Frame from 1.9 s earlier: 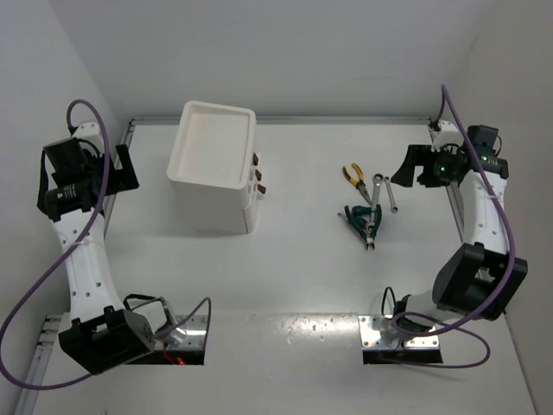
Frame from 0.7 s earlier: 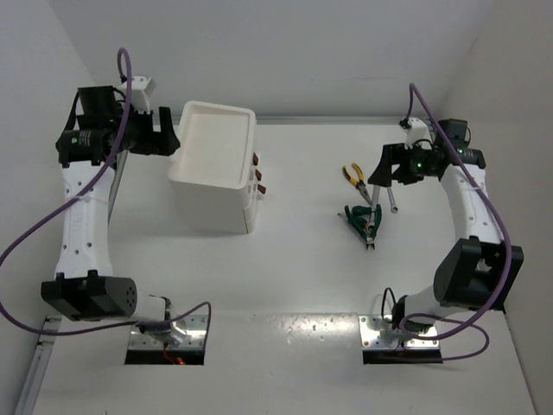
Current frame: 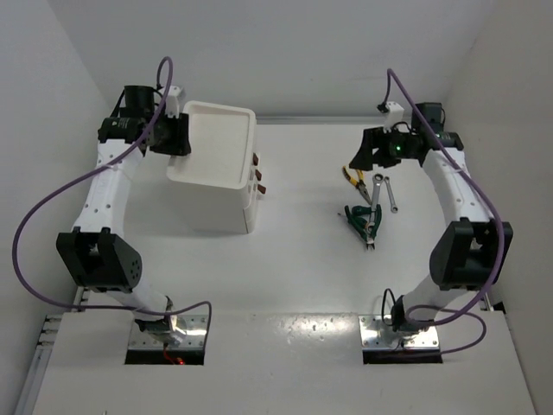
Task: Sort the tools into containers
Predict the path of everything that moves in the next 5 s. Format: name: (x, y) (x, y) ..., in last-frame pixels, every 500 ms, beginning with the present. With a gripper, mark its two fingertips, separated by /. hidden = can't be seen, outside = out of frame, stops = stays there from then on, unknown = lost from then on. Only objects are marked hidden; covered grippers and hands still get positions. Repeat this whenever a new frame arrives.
white drawer with brown handle: (225, 156) (223, 158) (223, 158) (223, 158) (225, 157) (225, 156) (251, 159) (272, 163) stops
robot's right gripper: (350, 165)/(368, 161) (301, 153)/(311, 148) (267, 172)/(273, 160) (261, 171)/(265, 158) (253, 168)/(256, 157) (253, 164)/(253, 164) (280, 163)/(280, 162) (306, 174)/(311, 165) (329, 169)/(340, 159) (352, 167)/(362, 163) (354, 168)/(364, 164)

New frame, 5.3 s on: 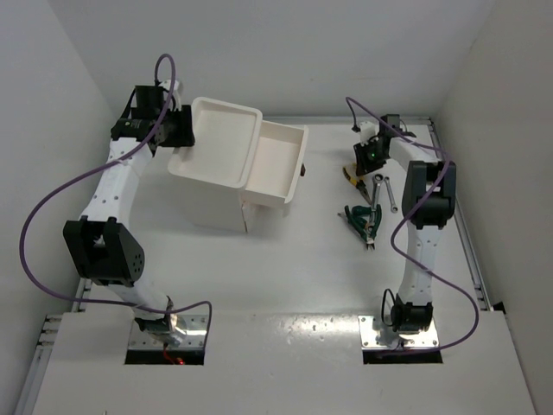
yellow-handled pliers: (358, 182) (338, 161) (315, 136) (295, 128) (289, 141) (282, 154) (279, 161) (279, 161) (276, 160) (272, 158) (270, 157)
robot's left gripper: (176, 139)/(193, 140) (177, 139)/(194, 139) (177, 138)/(195, 139) (179, 138)/(197, 139) (179, 138)/(197, 139) (181, 138)/(196, 139) (187, 138)/(191, 138) stops
robot's right gripper: (357, 174)/(362, 172) (359, 167)/(360, 167) (364, 92)/(365, 93) (300, 122)/(301, 123) (280, 130)/(281, 131) (271, 122)/(288, 132) (336, 119)/(336, 119) (313, 171)/(314, 171) (298, 164)/(299, 165) (292, 160)/(293, 160) (293, 155)/(294, 155)

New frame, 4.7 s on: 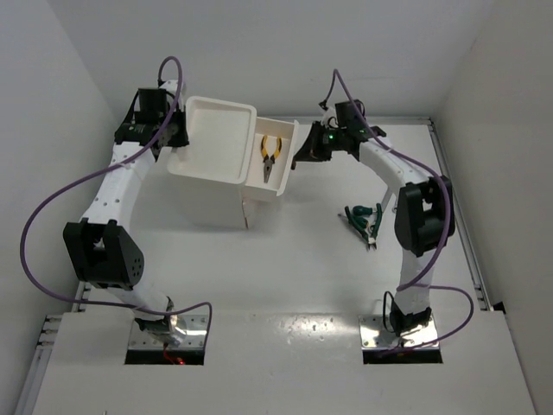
white drawer cabinet: (213, 162) (213, 162) (214, 162) (215, 162) (222, 165) (223, 165) (225, 163) stops
white drawer with brown handle: (264, 157) (264, 157) (261, 156) (257, 155) (240, 157) (234, 157) (236, 154) (238, 151) stops
white drawer with brown handle: (228, 168) (228, 168) (229, 168) (230, 168) (237, 173) (238, 173) (240, 170) (242, 167) (243, 167) stops
robot's left gripper: (185, 138)/(189, 138) (186, 138)/(190, 138) (187, 137)/(191, 138) (187, 137)/(191, 138) (198, 137)/(202, 138) (197, 137)/(201, 138) (200, 135)/(204, 136) (202, 132)/(215, 133) (203, 133)/(212, 133) stops
robot's right gripper: (293, 158)/(293, 158) (294, 150)/(295, 150) (284, 140)/(287, 139) (284, 156)/(284, 156) (269, 168)/(269, 168) (260, 165)/(263, 164) (273, 165)/(279, 163) (285, 193)/(288, 181) (273, 188)/(277, 176) (268, 176)/(272, 164) (269, 174)/(269, 173)

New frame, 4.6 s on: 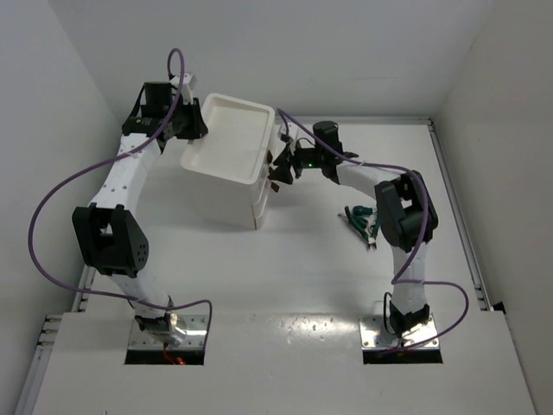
white drawer with brown handle: (243, 167) (248, 167) (253, 168) (269, 171) (283, 173) stops
robot's left gripper: (202, 132)/(209, 132) (202, 132)/(208, 132) (200, 131)/(205, 131) (199, 130)/(204, 130) (199, 130)/(204, 130) (199, 130)/(204, 130) (192, 129)/(205, 130) (186, 131)/(211, 134) (185, 107)/(213, 110) (165, 107)/(195, 106) (164, 107)/(194, 107)
robot's right gripper: (268, 177)/(272, 164) (269, 174)/(269, 173) (283, 173)/(283, 173) (306, 175)/(306, 174) (319, 178)/(319, 177) (331, 181)/(339, 169) (357, 196)/(366, 187) (362, 205)/(367, 195) (365, 213)/(367, 203) (356, 218)/(356, 209) (355, 220)/(355, 214)

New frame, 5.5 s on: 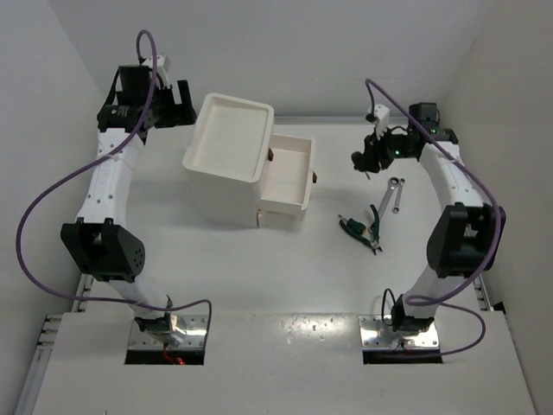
stubby green screwdriver: (360, 163) (289, 152) (293, 180) stops
green screwdriver with orange cap: (353, 225) (353, 225) (353, 225) (353, 225) (353, 223) (353, 218) (353, 214) (352, 214) (351, 211) (344, 151) (296, 152)
robot's right gripper: (354, 167)/(359, 161) (282, 149)/(288, 145) (323, 154)/(331, 145) (354, 229)/(358, 218) (353, 238)/(358, 228) (353, 231)/(358, 222) (355, 213)/(360, 198) (355, 219)/(359, 204) (358, 218)/(359, 213) (361, 160)/(367, 154) (297, 161)/(302, 158)

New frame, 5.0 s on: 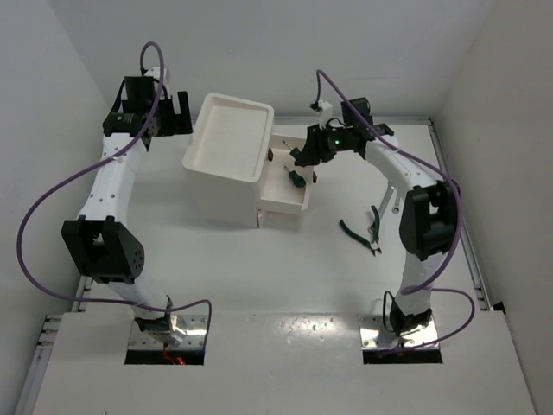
white drawer with brown handle: (284, 173) (284, 173) (284, 173) (284, 174) (281, 173) (266, 170) (251, 167) (244, 166) stops
stubby green screwdriver: (296, 177) (299, 178) (296, 177) (296, 177) (294, 176) (280, 174) (271, 173) hidden hidden hidden hidden
green screwdriver with orange cap: (295, 152) (282, 182) (282, 182) (282, 182) (279, 182) (267, 179) (259, 177) hidden hidden hidden hidden
robot's left gripper: (160, 127)/(190, 125) (165, 124)/(194, 123) (189, 129)/(204, 130) (197, 134)/(201, 135) stops
robot's right gripper: (296, 162)/(301, 160) (282, 168)/(293, 161) (319, 152)/(332, 147) (321, 176)/(334, 179) (310, 179)/(319, 185) (292, 172)/(300, 176) (278, 178)/(286, 182) (267, 175)/(275, 179) (294, 184)/(301, 183) (288, 200)/(292, 189) (282, 192)/(287, 178)

